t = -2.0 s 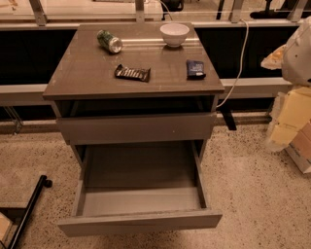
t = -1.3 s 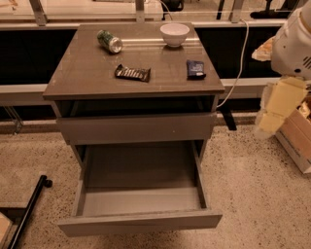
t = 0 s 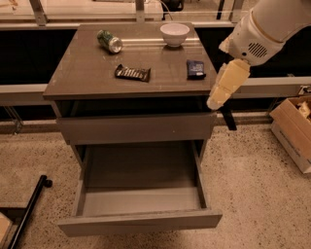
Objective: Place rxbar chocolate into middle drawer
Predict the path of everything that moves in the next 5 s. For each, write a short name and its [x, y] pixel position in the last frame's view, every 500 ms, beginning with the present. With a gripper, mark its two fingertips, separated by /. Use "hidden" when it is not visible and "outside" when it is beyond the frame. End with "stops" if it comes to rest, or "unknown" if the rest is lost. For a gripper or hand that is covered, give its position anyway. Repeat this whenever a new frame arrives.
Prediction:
black chocolate RXBAR: [133, 74] [133, 74] [133, 74] [133, 74] [133, 74] [133, 74] [133, 74] [128, 78] [130, 81] [132, 85] [133, 86]
robot gripper with yellow fingers: [212, 106]/[213, 94] [178, 101]/[181, 89] [156, 95]/[160, 82] [140, 88]/[146, 75] [124, 81]/[131, 68] [121, 84]/[128, 71] [121, 88]/[127, 74] [128, 85]/[130, 77] [136, 84]/[137, 78] [144, 82]/[143, 78] [146, 84]/[144, 80]

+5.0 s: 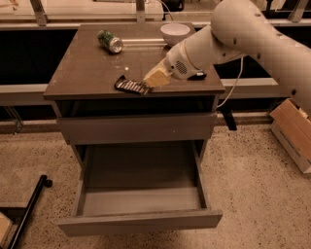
black chocolate RXBAR: [133, 86] [133, 86] [133, 86] [133, 86] [133, 86] [132, 86] [131, 87] [130, 88] [133, 82] [141, 101] [153, 130]
robot gripper with yellow fingers: [146, 84]/[144, 80] [140, 84]/[139, 79] [128, 91]/[134, 80] [125, 101]/[133, 84] [123, 106]/[131, 89] [127, 103]/[131, 90] [133, 95]/[133, 89] [132, 97]/[132, 90] [138, 93]/[137, 85] [147, 111]/[146, 100] [158, 139]/[157, 128]

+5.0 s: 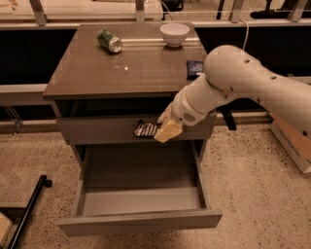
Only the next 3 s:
black chocolate RXBAR: [153, 130] [149, 134] [142, 149] [139, 164] [145, 177] [151, 186] [150, 188]
robot gripper with yellow fingers: [158, 139]/[157, 128] [154, 143]/[153, 132] [148, 159]/[148, 145] [143, 174]/[145, 160] [147, 186]/[150, 173] [153, 194]/[156, 182] [152, 196]/[155, 184]

